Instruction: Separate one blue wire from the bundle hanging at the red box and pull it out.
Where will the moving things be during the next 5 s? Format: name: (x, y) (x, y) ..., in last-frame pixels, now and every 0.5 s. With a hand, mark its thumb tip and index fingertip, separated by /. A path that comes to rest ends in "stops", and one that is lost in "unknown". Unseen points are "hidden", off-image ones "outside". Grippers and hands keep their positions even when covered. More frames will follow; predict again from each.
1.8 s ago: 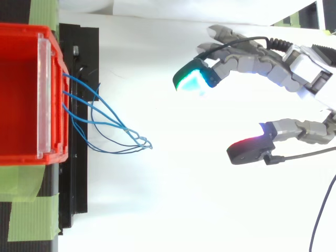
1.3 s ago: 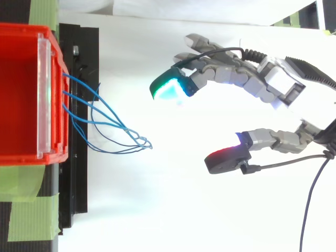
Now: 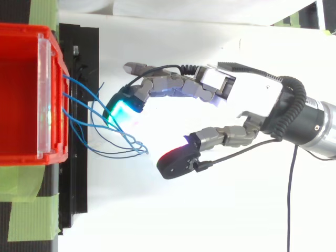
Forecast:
blue wire: (107, 114) (106, 113) (107, 114) (107, 114) (106, 113) (105, 112) (106, 113) (107, 115) (114, 122) (123, 131) (129, 134)
blue wire with yellow mark: (104, 130) (103, 129) (103, 130) (103, 130) (103, 129) (103, 128) (103, 129) (105, 131) (111, 136) (119, 144) (125, 148)
blue wire: (105, 138) (103, 137) (104, 138) (104, 138) (103, 138) (103, 138) (105, 139) (106, 142) (112, 146) (120, 152) (125, 155)
five-fingered robot hand: (157, 156)/(120, 124) (131, 167)/(100, 141) (131, 180)/(98, 157) (134, 175)/(98, 156) (139, 157)/(105, 143) (134, 152)/(109, 138) (128, 150)/(111, 137) (126, 152)/(112, 141) (131, 158)/(118, 153) (131, 164)/(121, 165) (131, 165)/(123, 169)

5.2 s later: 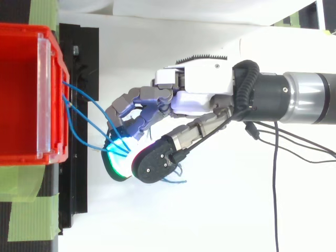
blue wire: (130, 134) (129, 131) (128, 129) (123, 122) (122, 121) (122, 120) (123, 120) (127, 121) (133, 115) (149, 102) (158, 91)
blue wire with yellow mark: (127, 148) (126, 143) (124, 140) (114, 133) (112, 131) (112, 131) (114, 131) (118, 132) (126, 126) (144, 110) (155, 98)
blue wire: (126, 155) (122, 152) (120, 149) (110, 143) (108, 141) (108, 140) (110, 140) (114, 141) (122, 136) (140, 121) (149, 111)
five-fingered robot hand: (131, 165)/(125, 169) (127, 159)/(117, 166) (126, 159)/(116, 166) (125, 158)/(113, 165) (123, 158)/(113, 165) (123, 157)/(113, 165) (123, 157)/(113, 165) (123, 157)/(114, 165) (132, 149)/(122, 156) (150, 128)/(141, 134) (161, 113)/(151, 118)

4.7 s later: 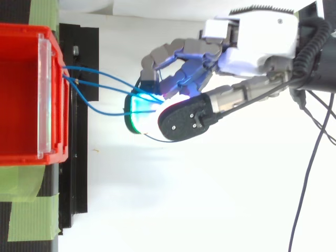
blue wire: (155, 97) (161, 88) (165, 81) (165, 81) (166, 75) (170, 63) stops
blue wire with yellow mark: (151, 103) (157, 95) (161, 89) (161, 89) (162, 83) (166, 72) (167, 71) (164, 74) (162, 72) stops
blue wire: (147, 115) (151, 109) (153, 104) (153, 103) (153, 98) (156, 88) (158, 86) stops
five-fingered robot hand: (158, 119)/(148, 124) (163, 110)/(153, 113) (167, 104)/(156, 106) (166, 105)/(154, 104) (166, 100)/(154, 97) (169, 88)/(157, 83) (171, 85)/(159, 77) (171, 77)/(159, 75) (170, 72)/(159, 74) (170, 68)/(159, 73) (168, 64)/(160, 70)

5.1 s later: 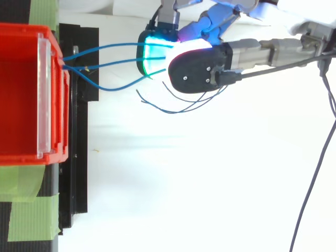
blue wire: (170, 62) (173, 55) (172, 56) (173, 53) (175, 54) (179, 51) (184, 41) (187, 38) (185, 44) (187, 43) (193, 39)
blue wire with yellow mark: (161, 75) (166, 68) (165, 69) (166, 66) (168, 68) (171, 69) (147, 95) (107, 121) (107, 113) (108, 118) (105, 106)
blue wire: (156, 85) (159, 89) (159, 88) (159, 88) (162, 85) (166, 83) (172, 80) (175, 76) (175, 76) (176, 74) (180, 67)
five-fingered robot hand: (167, 65)/(160, 70) (169, 81)/(160, 69) (171, 79)/(160, 69) (168, 69)/(161, 68) (171, 63)/(164, 65) (178, 61)/(170, 58) (184, 66)/(175, 52) (186, 66)/(175, 52) (187, 58)/(176, 51) (187, 58)/(179, 47) (187, 58)/(182, 41)

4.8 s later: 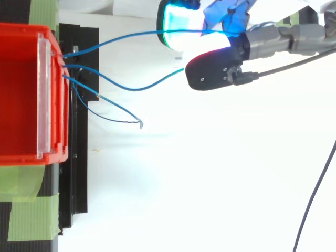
blue wire: (190, 40) (197, 39) (204, 37) (196, 34) (185, 39) (181, 49) (175, 60) (182, 69) (182, 93) (196, 99) (223, 80)
blue wire with yellow mark: (105, 104) (105, 109) (105, 114) (105, 117) (105, 114) (103, 117) (100, 126) stops
blue wire: (177, 68) (183, 66) (189, 64) (183, 60) (173, 64) (162, 79) (96, 141) (105, 134) (103, 135) stops
five-fingered robot hand: (186, 60)/(181, 42) (189, 54)/(184, 39) (192, 48)/(187, 35) (193, 46)/(188, 34) (194, 48)/(188, 38) (197, 53)/(189, 43) (201, 64)/(189, 55) (204, 81)/(196, 75) (216, 117)/(209, 109) (242, 129)/(234, 120) (282, 107)/(272, 97)

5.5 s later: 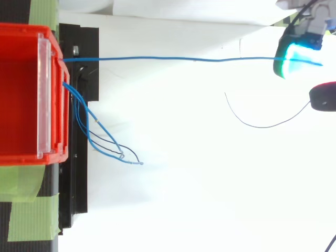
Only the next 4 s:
blue wire: (240, 68) (243, 64) (242, 74) (240, 78) (238, 82) stops
five-fingered robot hand: (311, 86)/(301, 76) (320, 77)/(312, 71) (317, 90)/(307, 86) (315, 97)/(305, 91) (313, 102)/(303, 96) stops

